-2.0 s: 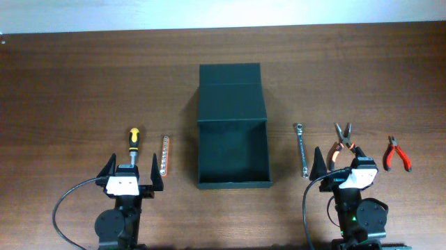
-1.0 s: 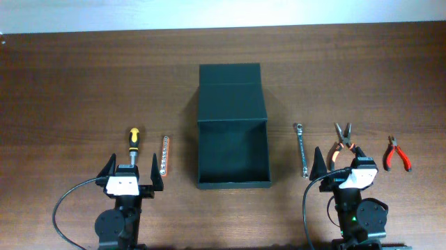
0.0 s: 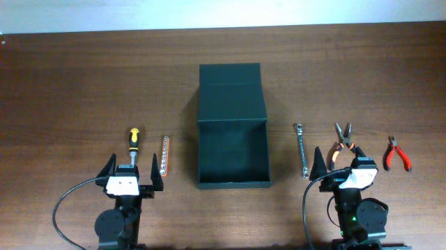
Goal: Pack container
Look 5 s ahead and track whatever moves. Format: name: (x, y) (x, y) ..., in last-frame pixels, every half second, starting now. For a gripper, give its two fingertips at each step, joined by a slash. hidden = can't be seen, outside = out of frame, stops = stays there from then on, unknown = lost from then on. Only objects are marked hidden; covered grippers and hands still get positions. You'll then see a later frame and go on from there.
robot's right gripper: (318, 149)/(354, 148) (318, 149)/(354, 148) (324, 144)/(362, 144) (307, 150)/(342, 141) (325, 133)/(367, 130) (306, 128)/(342, 126) (299, 139)/(332, 139) (296, 139)/(328, 140) (297, 141)/(329, 141) (292, 142)/(324, 141) (293, 151)/(325, 151)

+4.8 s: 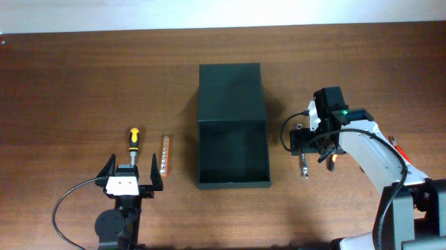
silver wrench: (302, 151) (302, 151) (302, 151) (302, 151) (302, 151) (302, 151) (302, 151) (302, 151) (302, 151) (281, 143) (255, 133)
robot's right gripper: (293, 149)/(324, 148) (295, 151)/(326, 152) (292, 156)/(323, 156) (290, 155)/(322, 153) (290, 153)/(321, 152) (289, 155)/(319, 154) (289, 154)/(318, 153) (301, 154)/(306, 154) (303, 154)/(304, 154) (306, 120)/(306, 120) (268, 106)/(269, 106)

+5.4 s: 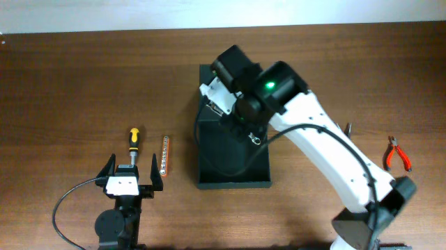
silver wrench: (233, 124) (231, 133) (238, 142) (245, 151) (234, 133) (233, 141) (232, 149) (231, 152) (230, 153) (232, 151) (236, 148)
robot's right gripper: (234, 124)/(234, 124) (233, 135)/(233, 134) (240, 151)/(240, 150) (246, 153)/(247, 153) (234, 136)/(235, 135) (235, 149)/(235, 149) (232, 151)/(232, 150) (232, 155)/(232, 155) (232, 158)/(232, 157) (237, 152)/(237, 151) (237, 151)/(238, 150)

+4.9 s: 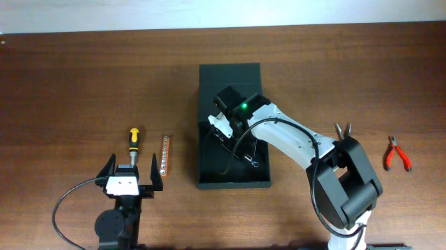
robot's right gripper: (237, 151)/(238, 150) (236, 152)/(237, 151) (235, 156)/(236, 155) (234, 159)/(238, 154) (221, 142)/(237, 125) (251, 105)/(282, 83) (356, 124)/(402, 127) (334, 147)/(369, 155) (325, 145)/(357, 157) (305, 152)/(335, 162) (307, 150)/(337, 160)

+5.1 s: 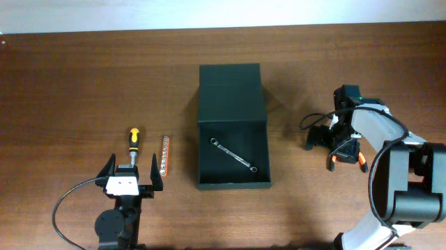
orange and black long-nose pliers: (347, 148) (347, 148) (347, 148) (347, 148) (346, 148) (343, 146) (342, 139) (335, 113) (271, 110) (224, 136) (226, 145)
robot's right gripper: (309, 149)/(339, 160) (311, 147)/(341, 159) (311, 147)/(341, 158) (311, 147)/(341, 158) (317, 149)/(335, 156) (322, 151)/(330, 153) (324, 151)/(327, 153) (324, 140)/(325, 140) (257, 124)/(258, 124) (235, 156)/(235, 156) (236, 165)/(236, 164)

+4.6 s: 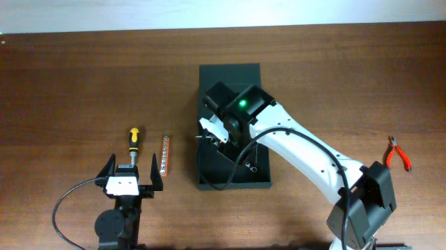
orange and black long-nose pliers: (222, 141) (227, 147) (229, 145) (229, 151) (229, 160) stops
robot's right gripper: (236, 159)/(236, 159) (236, 166)/(236, 166) (234, 165)/(235, 165) (232, 166)/(236, 163) (223, 161)/(241, 149) (289, 94)/(329, 88) (399, 99)/outside (415, 118)/outside (387, 129)/(422, 143) (369, 136)/(402, 146) (358, 151)/(388, 163)

